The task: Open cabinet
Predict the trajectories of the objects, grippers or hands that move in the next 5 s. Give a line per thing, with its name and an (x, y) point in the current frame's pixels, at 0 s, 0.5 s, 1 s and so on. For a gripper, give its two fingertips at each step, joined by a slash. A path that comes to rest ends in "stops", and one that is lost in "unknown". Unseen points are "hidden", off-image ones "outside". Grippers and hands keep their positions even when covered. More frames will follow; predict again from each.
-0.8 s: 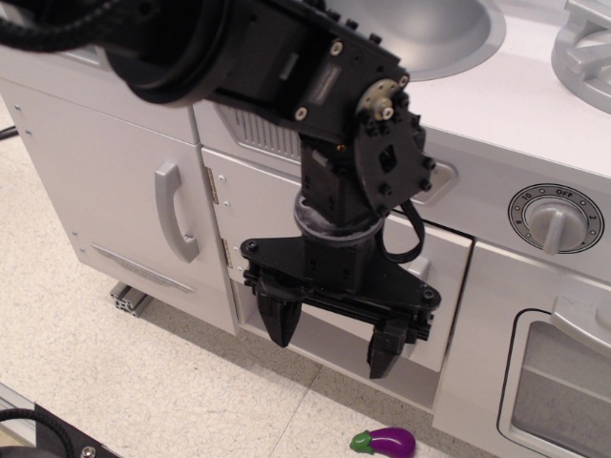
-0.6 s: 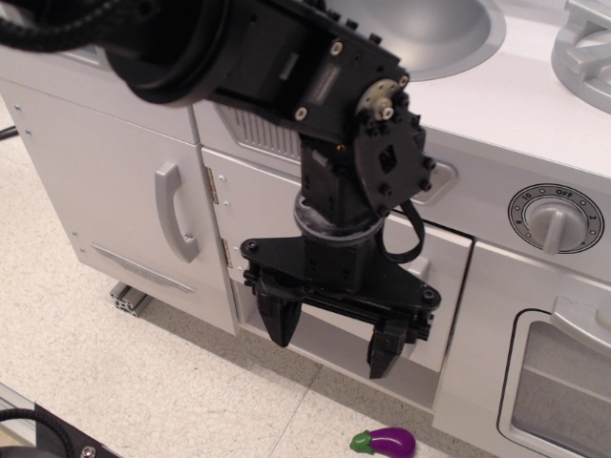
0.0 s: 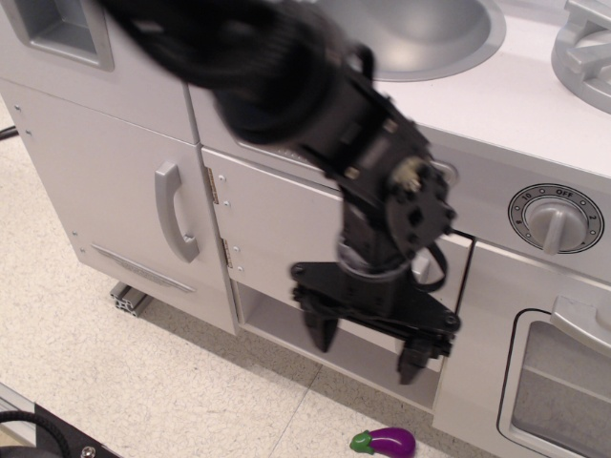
white cabinet door with gray handle: (334, 260) (334, 260) (334, 260) (334, 260) (326, 275) (318, 286) (314, 289) (314, 289) (317, 287) (294, 302) (271, 316)
black robot gripper: (324, 351)/(405, 384) (361, 337)/(430, 365) (376, 328)/(436, 351) (388, 326)/(421, 338) (363, 351)/(387, 362) (322, 368)/(359, 388) (282, 345)/(350, 378) (345, 300)/(420, 325) (410, 280)/(491, 302) (366, 300)/(443, 322) (322, 320)/(394, 341)

